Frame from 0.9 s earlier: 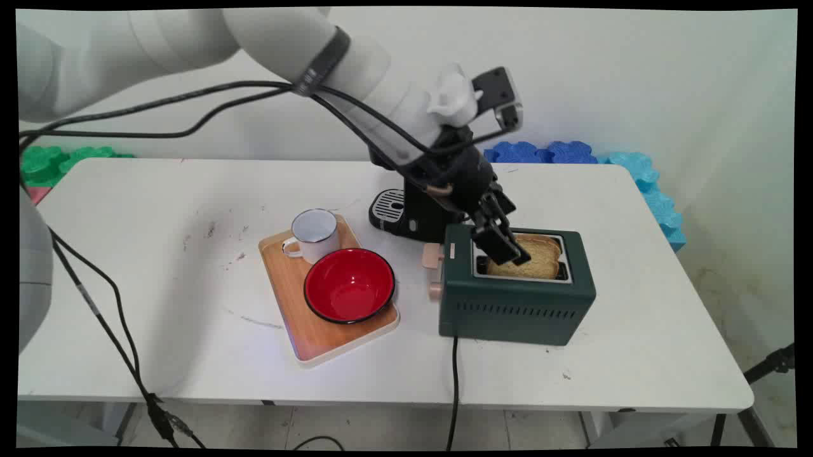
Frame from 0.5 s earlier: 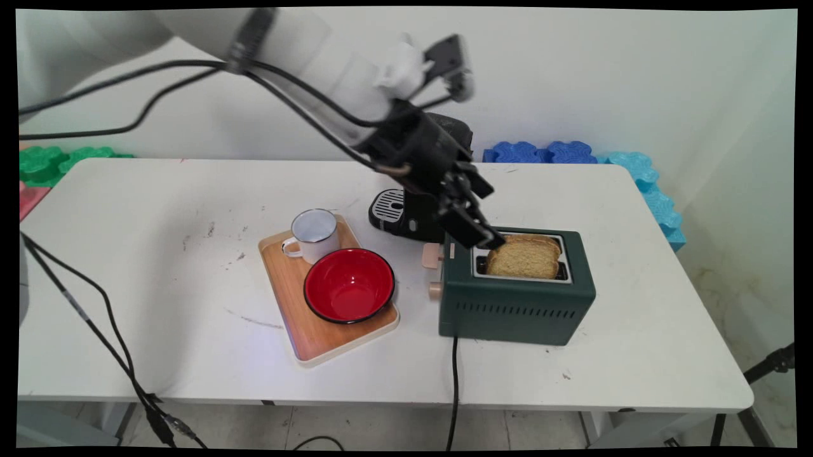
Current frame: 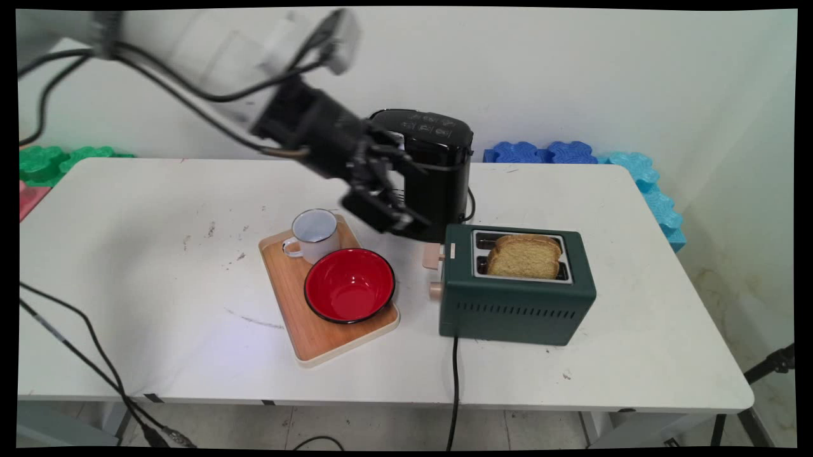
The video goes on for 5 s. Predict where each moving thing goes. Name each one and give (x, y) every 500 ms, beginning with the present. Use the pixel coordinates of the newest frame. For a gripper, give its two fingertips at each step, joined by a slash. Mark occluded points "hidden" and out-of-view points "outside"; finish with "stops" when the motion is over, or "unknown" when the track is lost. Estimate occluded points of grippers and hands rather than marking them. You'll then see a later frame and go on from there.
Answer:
black robot gripper: (409, 226)/(424, 175) (336, 236)/(346, 186) (275, 250)/(291, 201) (249, 257)/(268, 208) (251, 253)/(270, 204) (288, 239)/(303, 188) (329, 234)/(342, 182) (371, 241)/(381, 196) (397, 245)/(403, 218) (416, 248)/(420, 237) (423, 249)/(427, 243)

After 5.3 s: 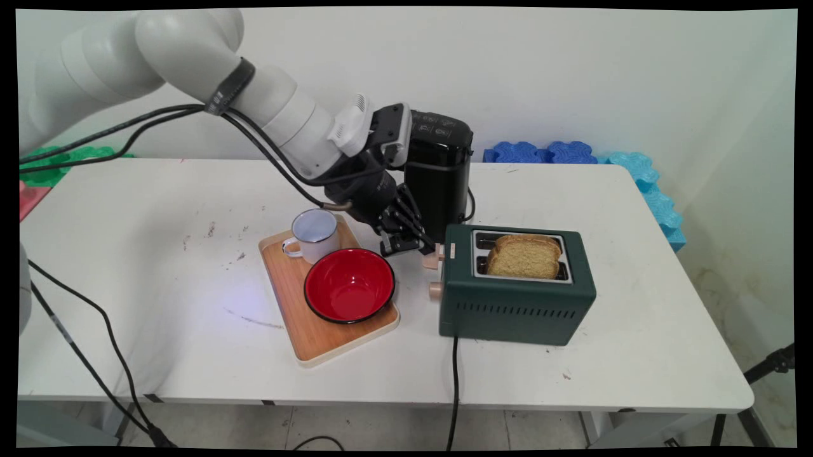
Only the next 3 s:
slice of bread: (523, 261) (523, 263) (523, 266) (522, 270) (521, 274) stops
beige toaster lever: (432, 255) (432, 256) (432, 261) (432, 266) (432, 270) stops
black robot gripper: (429, 251)/(433, 245) (434, 256)/(438, 250) (433, 260)/(437, 254) (432, 265)/(436, 258) (431, 269)/(434, 263) stops

